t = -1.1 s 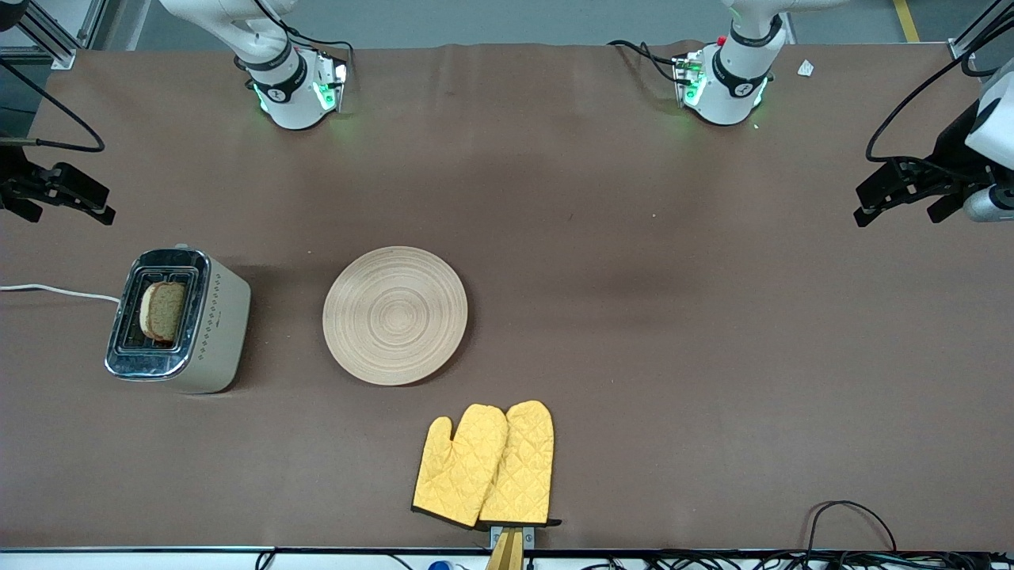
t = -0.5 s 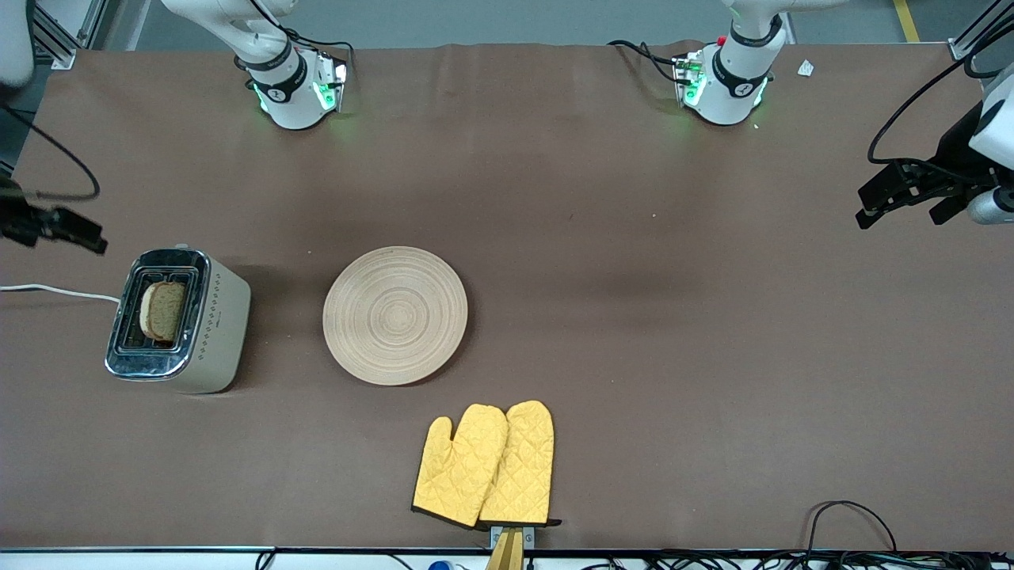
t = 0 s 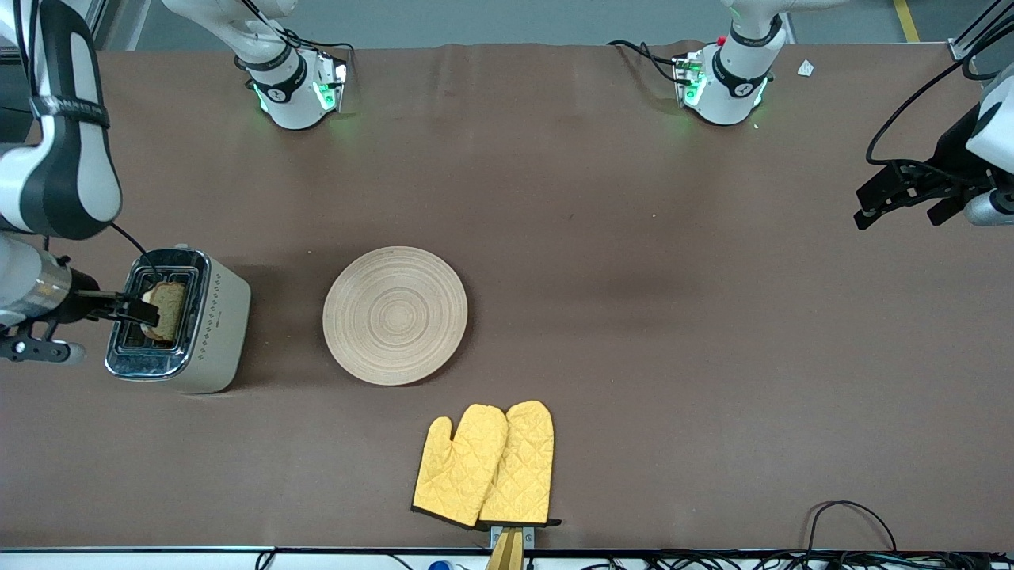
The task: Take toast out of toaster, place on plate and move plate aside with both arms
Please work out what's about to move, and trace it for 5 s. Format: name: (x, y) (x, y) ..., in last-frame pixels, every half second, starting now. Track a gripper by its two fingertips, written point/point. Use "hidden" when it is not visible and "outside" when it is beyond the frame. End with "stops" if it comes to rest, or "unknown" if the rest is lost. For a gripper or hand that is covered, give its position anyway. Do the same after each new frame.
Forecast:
slice of toast: (165, 312) (165, 312) (165, 312) (165, 312) (225, 304) (289, 296) (390, 295) (379, 299) (358, 298) stops
robot's left gripper: (861, 224)/(928, 220) (860, 224)/(928, 220) (859, 224)/(927, 221) (859, 224)/(927, 220) (859, 224)/(927, 220) (860, 224)/(927, 220) (804, 224)/(858, 224) (677, 283)/(709, 278) (531, 310)/(565, 305) (463, 305)/(495, 301) (444, 305)/(468, 307)
robot's right gripper: (99, 317)/(153, 322) (115, 326)/(166, 331) (118, 315)/(168, 321) (146, 315)/(160, 316) (115, 317)/(119, 317) (259, 295)/(262, 295) (372, 297)/(375, 297) (355, 307)/(357, 306) (312, 304)/(331, 299) (214, 299)/(257, 286) (100, 249)/(154, 235)

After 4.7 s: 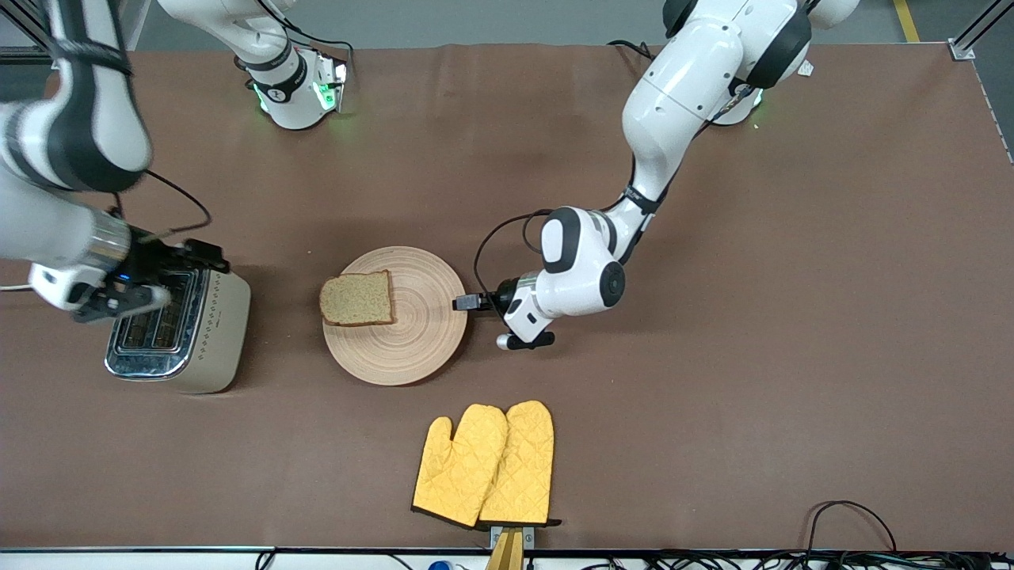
slice of toast: (357, 298) (356, 299) (368, 303) (521, 304) (655, 304) (703, 301) stops
round wooden plate: (395, 315) (393, 316) (403, 322) (563, 327) (702, 329) (746, 325) stops
robot's left gripper: (453, 305)/(485, 303) (447, 307)/(463, 309) (450, 318)/(453, 319) (598, 346)/(601, 347) (777, 338)/(778, 339) (812, 332)/(812, 333) (817, 333)/(818, 339) (846, 340)/(877, 364) (864, 252)/(932, 263) (852, 211)/(922, 215) (821, 205)/(888, 210)
robot's right gripper: (180, 281)/(225, 268) (72, 226)/(131, 212) (21, 171)/(89, 161) outside/(50, 166) (4, 206)/(78, 202) (23, 219)/(95, 212) (27, 229)/(99, 220) (2, 229)/(73, 225) (16, 230)/(85, 229) (17, 230)/(86, 229) (28, 231)/(97, 229)

